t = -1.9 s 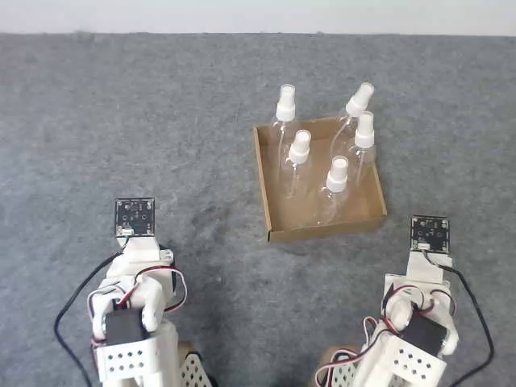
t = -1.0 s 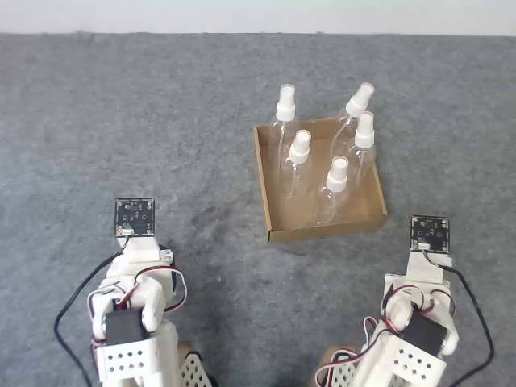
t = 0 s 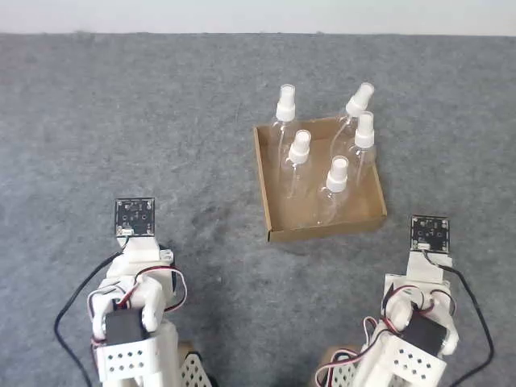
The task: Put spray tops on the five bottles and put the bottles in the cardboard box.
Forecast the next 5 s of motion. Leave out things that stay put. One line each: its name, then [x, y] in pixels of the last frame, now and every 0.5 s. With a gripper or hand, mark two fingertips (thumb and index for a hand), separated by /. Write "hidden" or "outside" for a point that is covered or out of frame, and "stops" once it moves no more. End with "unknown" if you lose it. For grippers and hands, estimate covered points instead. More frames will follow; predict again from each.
clear plastic bottle: [330, 205] [330, 205] [330, 205] [330, 205] [330, 205] [330, 205] [330, 205] [330, 205] hidden [335, 201] [352, 196]
clear plastic bottle: [343, 140] [343, 140] [343, 140] [343, 140] [343, 140] [343, 140] [343, 140] [343, 140] [339, 143] [323, 151] [321, 141]
clear plastic bottle: [359, 168] [359, 168] [359, 168] [359, 168] [359, 168] [359, 168] [359, 168] [359, 168] [357, 168] [350, 167] [349, 155]
white spray top: [285, 117] [285, 117] [285, 117] [285, 117] [285, 117] [285, 117] [285, 117] [285, 117] [286, 116] [291, 125] [276, 188]
white spray top: [354, 110] [354, 110] [354, 110] [354, 110] [354, 110] [354, 110] [354, 110] [354, 110] [365, 99] [408, 69] [402, 134]
white spray top: [364, 139] [364, 139] [364, 139] [364, 139] [364, 139] [364, 139] [364, 139] [364, 139] [375, 125] [420, 79] [407, 145]
hand on the left: outside outside outside outside outside outside outside outside [363, 175]/[318, 98] [318, 150]/[304, 111] [305, 177]/[287, 148]
hand on the right: outside outside outside outside outside outside outside outside [362, 135]/[349, 91] [416, 74]/[406, 55] [398, 128]/[394, 112]

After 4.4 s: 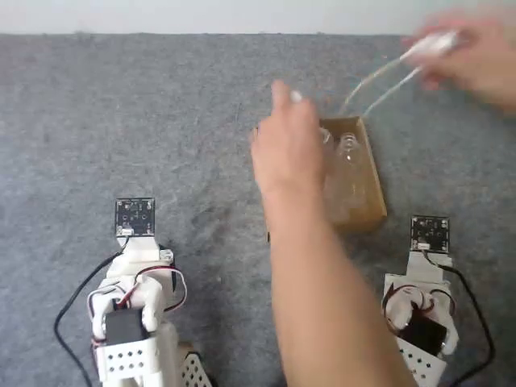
cardboard box: [319, 177] [321, 173] [322, 169] [325, 163] stops
clear plastic bottle: hidden hidden [283, 133] [286, 125] hidden hidden [255, 255] [259, 256] hidden [259, 255] [259, 255]
clear plastic bottle: hidden hidden [290, 171] [294, 155] hidden hidden hidden hidden hidden [278, 314] [290, 310]
clear plastic bottle: [332, 202] [348, 197] [364, 193] [363, 183] [356, 172] [448, 134] [436, 219] [460, 226] [456, 226] stops
clear plastic bottle: [323, 153] [321, 143] [319, 132] [323, 125] [324, 116] [322, 134] [329, 167] [332, 171] [222, 222] [228, 235] [228, 235]
clear plastic bottle: [351, 169] [350, 157] [348, 145] [352, 140] [354, 139] [356, 139] [356, 141] [358, 143] [407, 109] [434, 210] [429, 213]
white spray top: [293, 113] [279, 175] [264, 238] hidden [282, 246] hidden hidden [286, 248] hidden [287, 248] [287, 248]
white spray top: hidden hidden [302, 238] [316, 245] hidden hidden [309, 248] hidden [311, 249] stops
white spray top: [410, 56] [403, 121] [397, 185] [405, 206] [408, 207] [408, 206] [403, 206] stops
white spray top: [422, 66] [410, 132] [397, 198] [387, 220] stops
hand on the left: [321, 145]/[308, 103] [308, 171]/[290, 140] [294, 198]/[272, 177] [308, 209]/[279, 189] [317, 154]/[296, 119] [290, 101]/[260, 52] [266, 203]/[240, 177] [335, 173]/[321, 151] [246, 206]/[208, 189] [278, 238]/[238, 223] [300, 290]/[262, 275]
hand on the right: [419, 63]/[408, 44] [402, 117]/[396, 100] [385, 171]/[385, 157] [391, 186]/[395, 173] [384, 170]/[378, 150] [476, 109]/[470, 97] [410, 137]/[427, 123] [369, 156]/[339, 119] [431, 95]/[418, 69] [444, 214]/[427, 190] [451, 219]/[451, 172]

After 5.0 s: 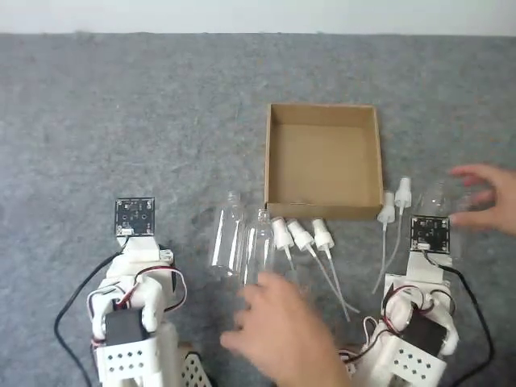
clear plastic bottle: [290, 310] [316, 287] [342, 263] [347, 258] stops

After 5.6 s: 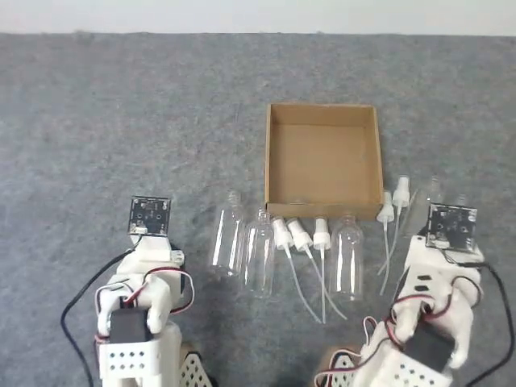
clear plastic bottle: [259, 255] [259, 255] [259, 255] [259, 255] [259, 255] [259, 255] [258, 256] [260, 259] [264, 262] [251, 271] [239, 273]
clear plastic bottle: [228, 235] [228, 235] [228, 235] [228, 235] [228, 235] [228, 235] [226, 235] [219, 235] [210, 233] [195, 231] [177, 227]
white spray top: [287, 248] [287, 248] [287, 248] [287, 248] [287, 248] [287, 248] [287, 248] [284, 250] [277, 253] [266, 250] [261, 232]
left gripper: [154, 240]/[162, 241] [154, 240]/[162, 241] [152, 240]/[160, 241] [142, 235]/[150, 238] [165, 216]/[173, 219] [261, 209]/[272, 216] [275, 228]/[294, 237] [263, 227]/[284, 234] [263, 230]/[282, 235] [265, 227]/[279, 233] [268, 208]/[282, 215]
right gripper: [429, 235]/[437, 237] [459, 207]/[467, 209] [458, 210]/[475, 212] [460, 212]/[485, 216] stops

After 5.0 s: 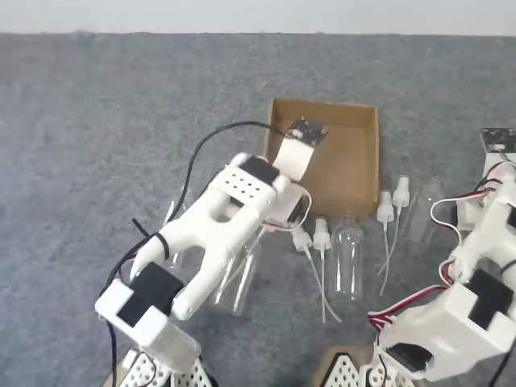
clear plastic bottle: [239, 273] [257, 277] stops
clear plastic bottle: [456, 231] [456, 231] [456, 231] [459, 228] [466, 222] hidden hidden hidden hidden hidden hidden
white spray top: [261, 232] [235, 210] [208, 226] [208, 223] [210, 216] [169, 133] [143, 85] [149, 88] [154, 91] [154, 94] [166, 101]
left gripper: [268, 208]/[282, 215] [239, 176]/[253, 181] [209, 193]/[223, 198] [208, 191]/[223, 195] [209, 182]/[223, 187] [155, 102]/[169, 103] [119, 45]/[137, 40] [123, 45]/[142, 40] [127, 46]/[146, 41] [127, 52]/[148, 46] [143, 62]/[162, 56]
right gripper: [461, 215]/[487, 217] [456, 220]/[485, 220] [450, 223]/[480, 222] [451, 218]/[475, 216] [458, 203]/[481, 203] [373, 153]/[395, 149] [239, 202]/[256, 187] [227, 209]/[242, 194] [214, 217]/[229, 202] [209, 220]/[223, 205] [209, 220]/[223, 205]

